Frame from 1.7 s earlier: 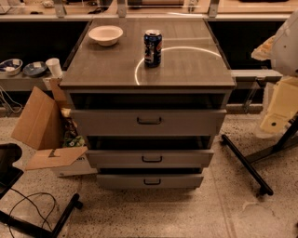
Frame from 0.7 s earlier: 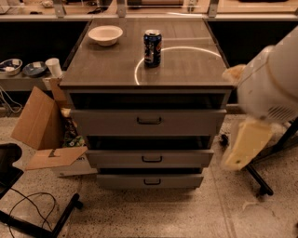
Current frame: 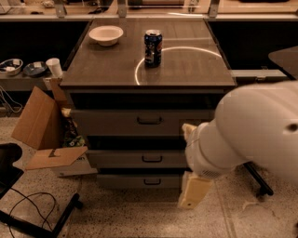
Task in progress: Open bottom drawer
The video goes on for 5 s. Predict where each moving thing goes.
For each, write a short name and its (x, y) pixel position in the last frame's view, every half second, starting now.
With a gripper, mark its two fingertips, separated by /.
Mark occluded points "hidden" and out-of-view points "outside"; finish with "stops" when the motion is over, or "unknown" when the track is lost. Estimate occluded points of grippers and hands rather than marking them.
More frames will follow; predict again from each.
robot gripper with yellow fingers: (184, 126)/(185, 206) (179, 140)/(179, 215) (173, 154)/(172, 224) (170, 168)/(167, 232) (169, 182)/(167, 236) (165, 185)/(163, 236) (160, 182)/(158, 228) (160, 177)/(157, 218) (163, 176)/(160, 215) (160, 171)/(159, 206) (161, 171)/(160, 205)

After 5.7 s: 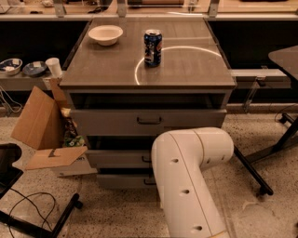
robot gripper with yellow fingers: (164, 173)/(163, 207) (165, 174)/(164, 202) (165, 177)/(165, 199) (166, 179)/(165, 196) (166, 182)/(166, 193) (167, 183)/(166, 192) (167, 181)/(166, 200) (166, 176)/(164, 211) (165, 177)/(162, 212) (164, 178)/(162, 210) (163, 180)/(162, 209)

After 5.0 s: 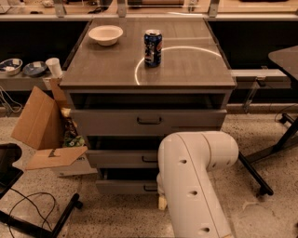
grey drawer with black handle: (150, 182) (150, 185) (150, 187) (149, 189) (150, 190) (150, 193) (150, 195) stops
robot gripper with yellow fingers: (163, 180)/(162, 209) (164, 188)/(163, 201) (164, 194)/(164, 201) (165, 198)/(164, 204) (166, 199)/(166, 206) (168, 205)/(168, 212) (169, 208)/(169, 215) (171, 210)/(170, 217) stops

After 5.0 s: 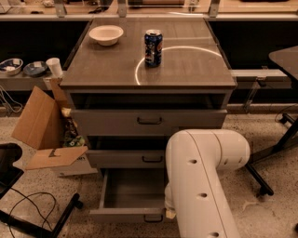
grey drawer with black handle: (150, 196) (150, 196) (150, 196) (149, 198) (149, 201) (149, 204) (149, 205) (150, 205) (150, 207) (150, 208) (150, 210)
robot gripper with yellow fingers: (170, 211)/(170, 218) (170, 201)/(169, 227) (170, 198)/(168, 230) (171, 210)/(170, 236) (173, 222)/(173, 234) (174, 228)/(173, 236) (174, 230)/(173, 236) (174, 230)/(173, 236) (175, 234)/(175, 236) (176, 236)/(176, 236) outside

